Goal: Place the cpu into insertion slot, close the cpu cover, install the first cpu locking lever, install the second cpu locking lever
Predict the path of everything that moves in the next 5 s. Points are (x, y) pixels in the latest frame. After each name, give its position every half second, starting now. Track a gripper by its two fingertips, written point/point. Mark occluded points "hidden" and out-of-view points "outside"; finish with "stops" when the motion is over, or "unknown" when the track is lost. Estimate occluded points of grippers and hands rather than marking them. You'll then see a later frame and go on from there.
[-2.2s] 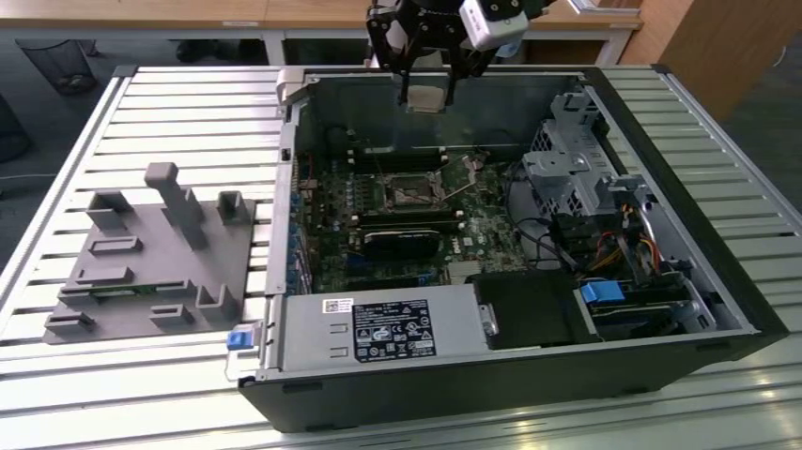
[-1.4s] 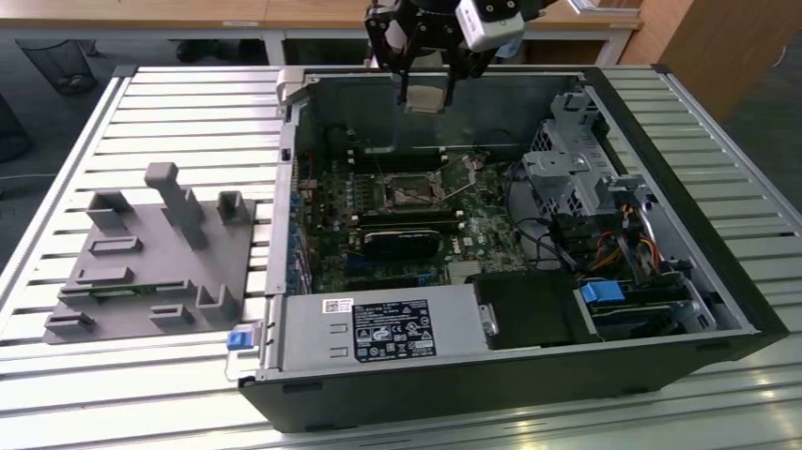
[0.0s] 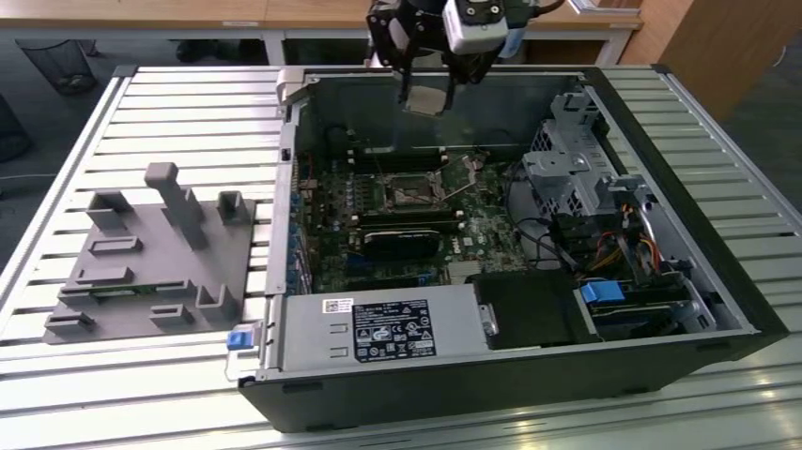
gripper: (445, 119)/(408, 112) (445, 120)/(410, 111) (446, 122)/(411, 111) (446, 123)/(413, 111) (447, 125)/(415, 111) (447, 127)/(416, 111) (447, 129)/(418, 112) (447, 131)/(420, 113) (446, 134)/(422, 114) stops

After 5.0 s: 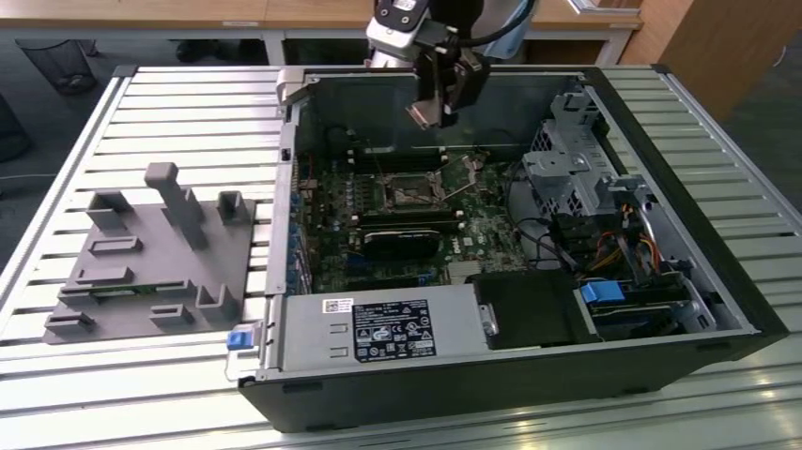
silver CPU chip: (429, 112) (429, 115) (430, 117) (430, 119) (430, 121) (429, 124) (428, 129) (428, 135) (427, 140) (426, 144) (425, 146)
gripper: (445, 138)/(426, 116) (444, 141)/(428, 118) (443, 143)/(430, 119) (442, 146)/(432, 122) (440, 148)/(432, 124) (439, 151)/(431, 127) (437, 156)/(429, 132) (436, 161)/(428, 137) (436, 166)/(427, 142) stops

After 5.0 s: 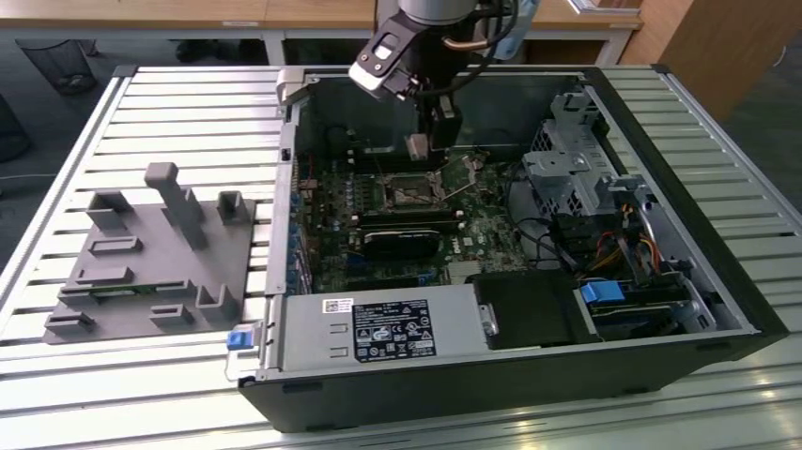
silver CPU chip: (425, 146) (425, 148) (425, 149) (425, 150) (424, 152) (424, 155) (424, 157) (423, 162) (422, 166) stops
gripper: (435, 171)/(427, 148) (435, 173)/(427, 149) (434, 174)/(427, 150) (434, 176)/(426, 152) (434, 177)/(426, 153) (433, 180)/(426, 157) (432, 183)/(425, 159) (431, 186)/(424, 163) (430, 190)/(424, 167) (429, 194)/(424, 171) (428, 198)/(423, 175)

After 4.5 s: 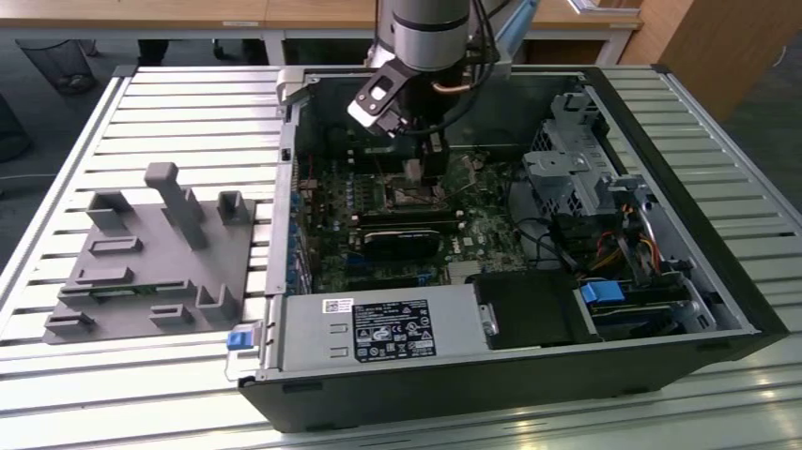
silver CPU chip: (421, 169) (420, 172) (419, 174) (418, 177) (418, 180) (416, 182) (415, 184) stops
gripper: (429, 194)/(424, 171) (428, 198)/(423, 175) (426, 201)/(421, 178) (425, 203)/(419, 180) (423, 204)/(418, 181) (422, 205)/(417, 182) (421, 204)/(416, 182) (419, 207)/(415, 184) stops

